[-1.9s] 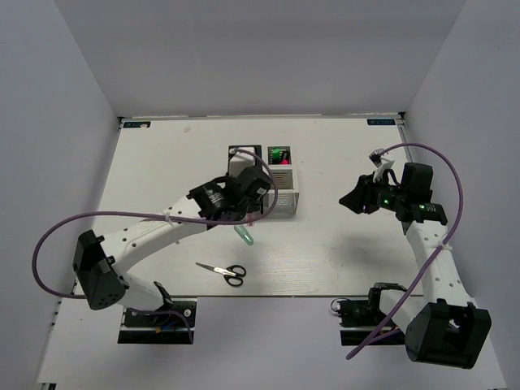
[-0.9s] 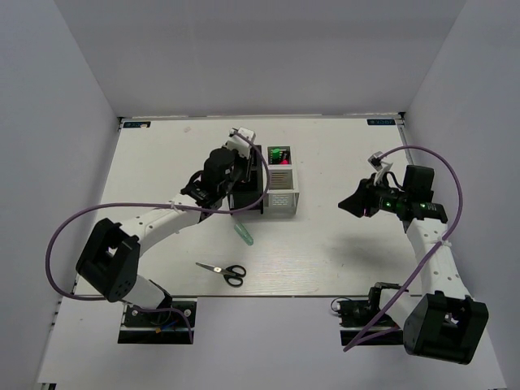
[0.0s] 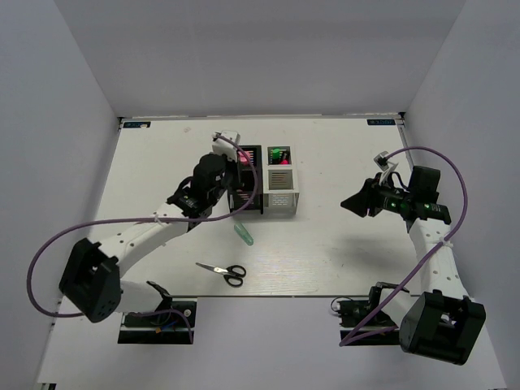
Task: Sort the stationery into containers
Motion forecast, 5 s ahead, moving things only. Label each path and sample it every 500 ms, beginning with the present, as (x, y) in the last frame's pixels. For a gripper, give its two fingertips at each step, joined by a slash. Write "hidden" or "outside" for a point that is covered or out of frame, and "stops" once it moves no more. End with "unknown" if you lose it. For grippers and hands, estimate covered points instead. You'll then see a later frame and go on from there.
translucent green tube: (244, 234) (244, 234) hidden hidden hidden hidden hidden (248, 199) (254, 162) (252, 174) (247, 178)
robot's left gripper: (242, 164)/(242, 164) (225, 232)/(245, 223) (233, 237)/(251, 230) (236, 236)/(251, 229) (232, 240)/(244, 234) (223, 244)/(228, 241) (226, 237)/(232, 234) (240, 203)/(246, 198) (254, 152)/(260, 148) (250, 180)/(255, 175) (246, 181)/(251, 176)

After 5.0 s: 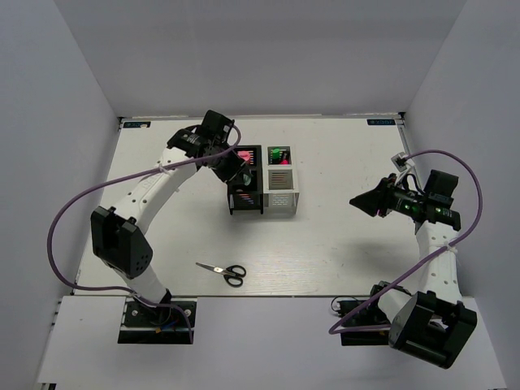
translucent green tube: (246, 178) (243, 183) (247, 189) (251, 193) stops
robot's left gripper: (245, 181)/(250, 176) (242, 186)/(247, 181) (236, 189)/(248, 176) (256, 166)/(256, 166) (224, 255)/(224, 255) (244, 248)/(246, 253) (245, 253)/(248, 258) (233, 262)/(236, 269) (234, 261)/(236, 268) (235, 264)/(237, 268) (237, 264)/(237, 264)
robot's right gripper: (350, 199)/(355, 197) (352, 199)/(356, 197) (352, 200)/(357, 198) (350, 203)/(350, 203) (319, 201)/(319, 201) (319, 219)/(321, 215) stops

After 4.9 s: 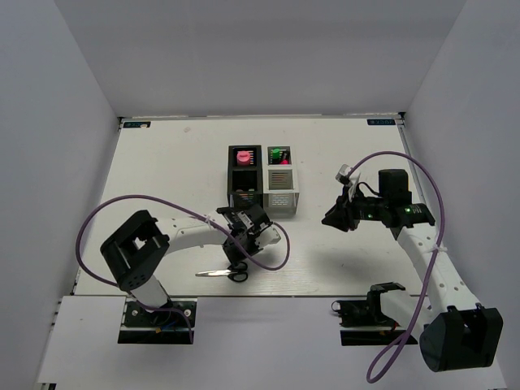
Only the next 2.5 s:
black-handled scissors: (225, 273) (254, 232) (273, 143) (283, 140) (281, 158) (283, 174)
robot's left gripper: (236, 265)/(236, 265) (257, 228)/(257, 228) (268, 127)/(268, 127) (277, 129)/(277, 129) (275, 152)/(275, 152) (279, 165)/(280, 166)

